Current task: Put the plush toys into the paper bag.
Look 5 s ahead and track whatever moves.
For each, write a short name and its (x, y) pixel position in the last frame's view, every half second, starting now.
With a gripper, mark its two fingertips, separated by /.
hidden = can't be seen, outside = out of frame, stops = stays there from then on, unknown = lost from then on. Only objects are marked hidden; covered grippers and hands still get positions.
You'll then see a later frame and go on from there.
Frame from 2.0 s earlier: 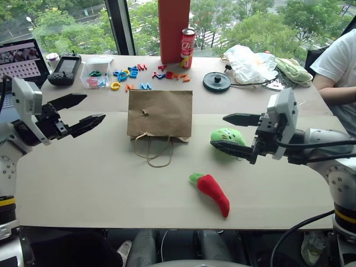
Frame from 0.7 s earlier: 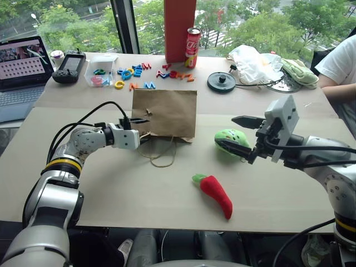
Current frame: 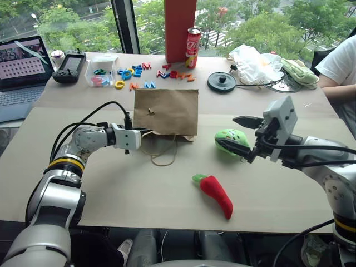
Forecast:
brown paper bag: (166, 114) (167, 118) (169, 120) (176, 122) (174, 121) (171, 116) (171, 112) (175, 112) (176, 112) (175, 111) (179, 112)
green plush toy: (232, 142) (230, 141) (229, 141) (228, 141) (226, 140) (227, 141) hidden (230, 141) (232, 141) (231, 135) (219, 128)
left gripper: (152, 130)/(152, 132) (152, 128)/(152, 130) (155, 125)/(155, 127) (161, 117)/(161, 120) (158, 105)/(157, 108) (154, 107)/(153, 109) (155, 103)/(154, 106) (158, 94)/(157, 97) (158, 93)/(157, 96) (158, 93)/(157, 96) (162, 99)/(162, 102)
right gripper: (233, 120)/(216, 140) (217, 134)/(202, 150) (197, 144)/(192, 148) (183, 141)/(181, 144) (178, 146)/(176, 149) (191, 138)/(189, 140) (209, 129)/(204, 134) (225, 129)/(212, 143) (228, 133)/(220, 143) (231, 128)/(225, 137) (219, 120)/(214, 128)

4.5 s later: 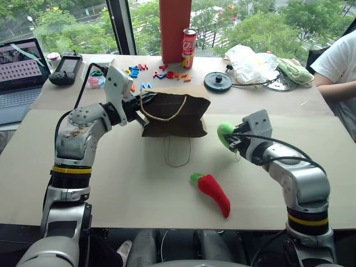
brown paper bag: (175, 111) (179, 112) (182, 112) (185, 113) (184, 115) (183, 115) (183, 113) (184, 113) (184, 112) (186, 113) (189, 114)
green plush toy: (231, 136) (219, 128) (208, 121) (199, 115) (192, 117) (184, 117) (184, 115) (184, 114) (183, 113) hidden hidden
red chili pepper plush: (212, 192) (213, 192) (214, 193) (211, 192) (211, 192) (211, 192) (212, 192) (213, 192) (207, 171) (190, 149) (174, 127)
left gripper: (157, 93)/(157, 96) (162, 98)/(161, 101) (166, 104)/(166, 107) (170, 109)/(170, 112) (170, 109)/(170, 112) (169, 110)/(168, 113) (169, 112)/(168, 115) (170, 107)/(170, 110) (170, 105)/(169, 107) (172, 104)/(172, 107) (175, 104)/(175, 107)
right gripper: (232, 129)/(225, 137) (220, 121)/(215, 128) (208, 113)/(204, 120) (200, 107)/(196, 112) (197, 107)/(190, 116) (204, 121)/(193, 134) (230, 158)/(214, 171) (216, 187)/(206, 204) (211, 167)/(206, 175) (193, 143)/(188, 150) (174, 119)/(170, 126)

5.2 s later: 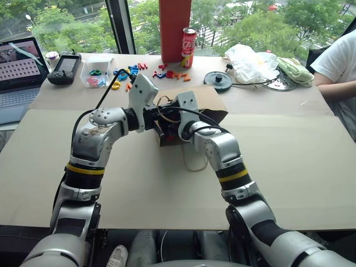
brown paper bag: (189, 115) (188, 115) (188, 114) (191, 109) (193, 104) (191, 96) (190, 101) (192, 113) (194, 114) stops
green plush toy: hidden hidden (188, 119) (190, 115) (193, 111) (193, 103) (190, 108) (194, 113) stops
red chili pepper plush: (170, 125) (171, 124) (172, 123) (174, 119) (176, 115) (175, 109) (174, 114) (184, 118) stops
left gripper: (176, 104)/(176, 107) (176, 105)/(175, 108) (176, 104)/(175, 107) (175, 96)/(174, 98) (174, 87)/(174, 90) (169, 81)/(169, 84) (163, 92)/(164, 95) (169, 98)/(172, 101) (168, 90)/(172, 92) (162, 99)/(170, 107) (155, 114)/(167, 128)
right gripper: (172, 113)/(166, 123) (176, 133)/(169, 144) (179, 144)/(173, 158) (188, 135)/(184, 145) (196, 127)/(195, 131) (203, 111)/(202, 114) (204, 106)/(202, 108) (205, 110)/(203, 112) (219, 95)/(199, 109) (212, 108)/(198, 118) (200, 127)/(198, 130)

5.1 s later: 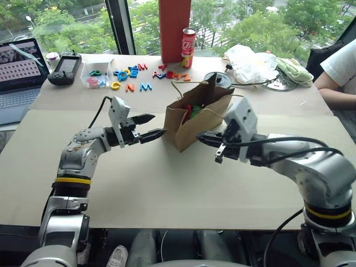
brown paper bag: (195, 114) (196, 114) (197, 114) (195, 113) (196, 114) (196, 112) (191, 108) (184, 125) (185, 147) (188, 154) (188, 155)
green plush toy: (196, 115) (197, 114) hidden hidden hidden hidden hidden hidden hidden hidden (197, 154)
red chili pepper plush: (186, 117) (189, 115) hidden (188, 113) hidden hidden hidden hidden hidden hidden (177, 152)
left gripper: (155, 116)/(167, 130) (166, 110)/(176, 126) (173, 118)/(186, 136) (176, 115)/(187, 129) (179, 117)/(181, 120) (180, 116)/(182, 118) (175, 113)/(177, 116) (156, 123)/(159, 126) (156, 141)/(159, 144) (161, 147)/(163, 151) (158, 144)/(161, 157)
right gripper: (197, 135)/(196, 137) (198, 117)/(196, 120) (192, 114)/(190, 117) (191, 113)/(190, 116) (192, 112)/(191, 115) (194, 113)/(192, 116) (196, 130)/(194, 132) (236, 128)/(235, 130) (242, 129)/(241, 131) (241, 132)/(240, 134) (239, 136)/(238, 137)

